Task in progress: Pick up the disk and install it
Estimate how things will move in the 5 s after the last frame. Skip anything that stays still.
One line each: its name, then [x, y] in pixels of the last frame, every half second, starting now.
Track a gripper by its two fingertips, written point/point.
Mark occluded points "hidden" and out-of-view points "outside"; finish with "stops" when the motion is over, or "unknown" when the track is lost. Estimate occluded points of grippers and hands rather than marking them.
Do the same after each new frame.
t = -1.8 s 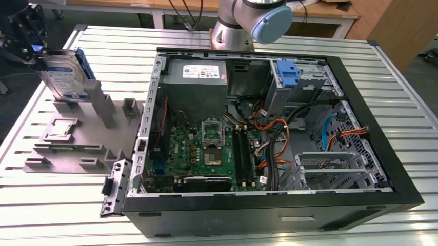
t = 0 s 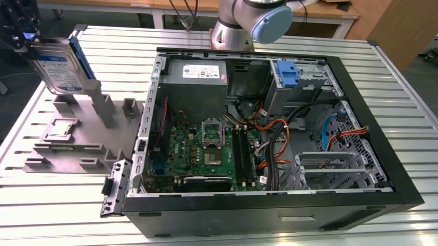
hard disk in blue caddy: [63, 66] [62, 64] [60, 62] [59, 60] [57, 58] [56, 55] [55, 53] [54, 51] stops
gripper: [40, 52]/[34, 61] [39, 50]/[33, 59] [38, 48]/[31, 56] [36, 45]/[30, 54] [35, 43]/[28, 52] [33, 40]/[26, 49] [31, 37]/[24, 46] [29, 34]/[22, 43] stops

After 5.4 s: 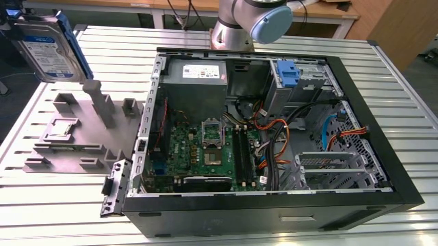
hard disk in blue caddy: [51, 49] [50, 46] [48, 44] [47, 41] [46, 39] [44, 36] [42, 34] [41, 31] [39, 27] [37, 24] [35, 20]
gripper: [27, 33]/[19, 41] [25, 30]/[17, 39] [23, 28]/[16, 36] [22, 25]/[14, 33] [20, 22]/[12, 30] [18, 19]/[10, 27] [16, 16]/[7, 24] [14, 12]/[5, 21] [11, 9]/[2, 17] [9, 5]/outside [6, 1]/outside

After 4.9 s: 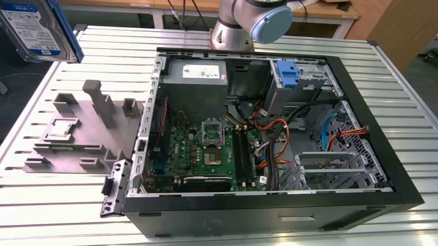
hard disk in blue caddy: [36, 21] [33, 16] [31, 12] [29, 9] stops
gripper: [7, 2]/outside outside outside outside stops

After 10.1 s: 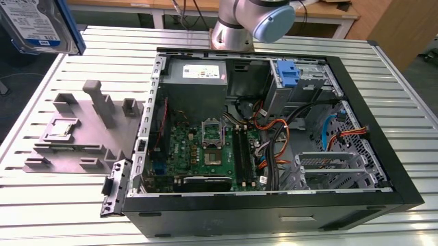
hard disk in blue caddy: [36, 10] [38, 11] [40, 11] [42, 11] [43, 11] [44, 11] [45, 11] [46, 11] stops

